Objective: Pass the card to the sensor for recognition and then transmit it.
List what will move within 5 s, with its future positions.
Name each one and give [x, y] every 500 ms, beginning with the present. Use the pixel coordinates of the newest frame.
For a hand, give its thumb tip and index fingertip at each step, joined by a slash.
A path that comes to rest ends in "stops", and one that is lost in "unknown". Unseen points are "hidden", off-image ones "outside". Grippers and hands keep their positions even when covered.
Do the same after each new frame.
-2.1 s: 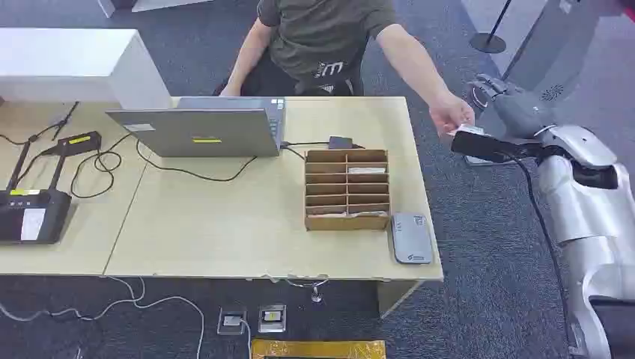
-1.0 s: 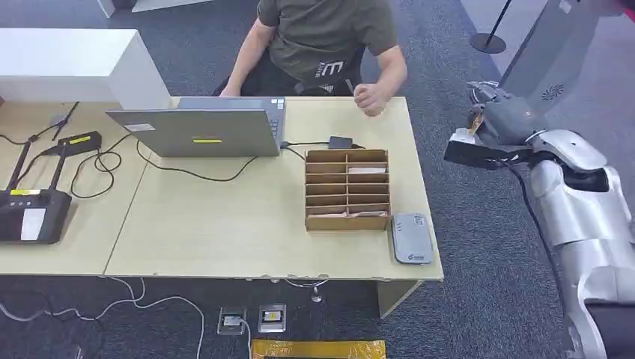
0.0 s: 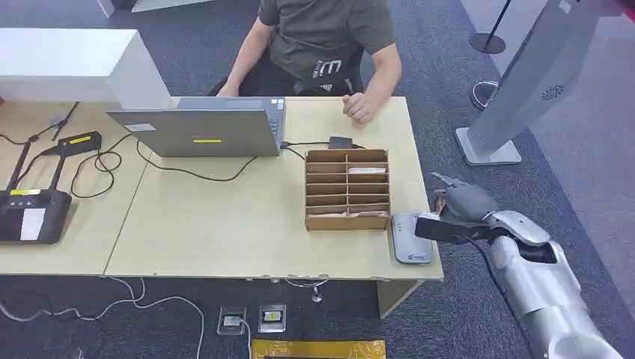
orange printed card: [440, 204] [430, 203] [424, 207] [421, 210] [423, 206] [426, 205] [428, 208] [431, 209] [451, 171] [477, 88] [450, 76]
five-fingered robot hand: [443, 209]/[437, 199] [432, 210]/[423, 205] [426, 213]/[416, 209] [423, 216]/[413, 212] [426, 212]/[417, 207] [428, 211]/[419, 206] [430, 214]/[420, 210] [432, 215]/[422, 211] [451, 179]/[440, 172] [476, 98]/[462, 88] [452, 86]/[439, 73]
human hand on the right: [346, 97]/[344, 109] [344, 98]/[342, 110] [343, 98]/[341, 110] [342, 97]/[341, 110] [342, 97]/[341, 109] [341, 97]/[340, 109] [341, 98]/[339, 110] [340, 98]/[338, 111] [343, 97]/[341, 110] [370, 84]/[381, 93] [396, 73]/[422, 79]

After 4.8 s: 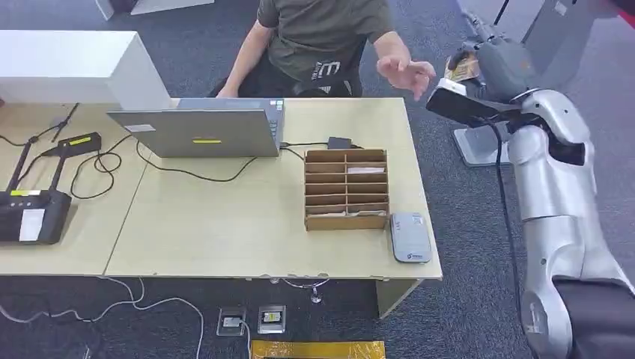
orange printed card: [465, 68] [428, 88] [377, 94] [332, 90] [328, 100] [325, 108] stops
five-fingered robot hand: [466, 79]/[451, 66] [432, 96]/[420, 83] [410, 107]/[396, 88] [416, 120]/[398, 91] [437, 150]/[418, 115] [447, 179]/[428, 141] [422, 195]/[403, 156] [413, 186]/[399, 149] [415, 184]/[401, 148] [417, 187]/[404, 152] [420, 199]/[409, 163]
human hand on the right: [401, 66]/[432, 71] [388, 83]/[407, 90] [367, 88]/[373, 97] [339, 86]/[339, 96] [324, 96]/[327, 110] [312, 105]/[314, 118] [315, 106]/[314, 117] stops

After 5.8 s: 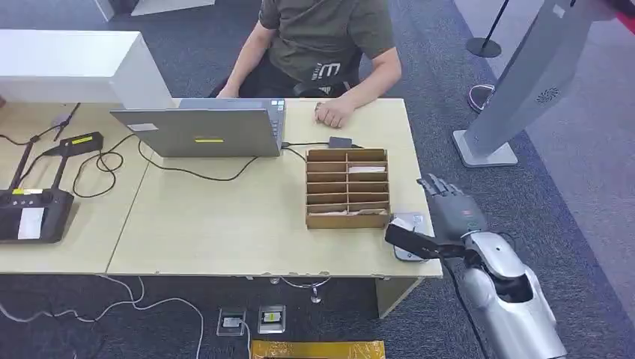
beige card: [369, 213] [369, 213] [369, 213] [369, 213] [369, 213] [369, 213] [369, 213] [369, 213] [368, 212] [374, 188] [402, 95]
five-fingered robot hand: [426, 218]/[418, 181] [412, 220]/[402, 182] [391, 217]/[382, 178] [381, 217]/[371, 177] [379, 217]/[370, 177] [378, 217]/[369, 177] [377, 218]/[369, 183] [374, 218]/[367, 197] [371, 216]/[362, 206] [379, 192]/[373, 180] [408, 98]/[402, 88]
human hand on the right: [319, 105]/[316, 119] [319, 105]/[316, 119] [319, 105]/[316, 119] [319, 105]/[316, 119] [319, 105]/[316, 119] [319, 105]/[316, 119] [319, 105]/[316, 119] [319, 105]/[316, 119] [319, 104]/[316, 116] [321, 100]/[319, 108] [336, 80]/[343, 92]

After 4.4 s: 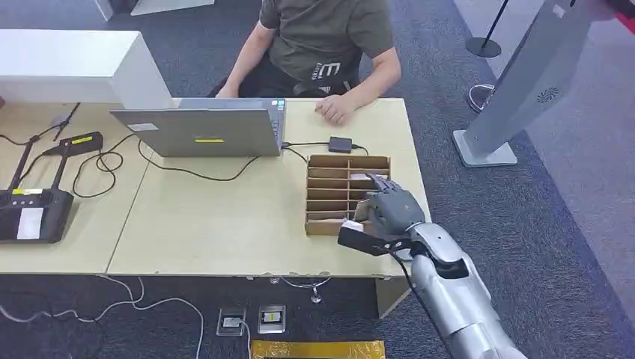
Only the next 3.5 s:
beige card: [366, 210] [405, 101] [390, 77] [366, 83] [344, 87] [316, 101] [314, 104] [314, 106]
five-fingered robot hand: [371, 213]/[365, 201] [410, 105]/[404, 95] [397, 81]/[391, 69] [376, 94]/[371, 79] [380, 102]/[381, 66] [407, 97]/[407, 57] outside outside
human hand on the left: [236, 101]/[226, 107] [236, 101]/[226, 107] [236, 101]/[226, 107] [236, 101]/[226, 107] [236, 101]/[226, 107] [235, 100]/[225, 106] [243, 95]/[234, 99] [247, 92]/[239, 95]
human hand on the right: [319, 103]/[316, 110] [330, 89]/[330, 100] [352, 56]/[377, 73] [353, 77]/[365, 88] [348, 84]/[343, 95] [319, 95]/[319, 103] stops

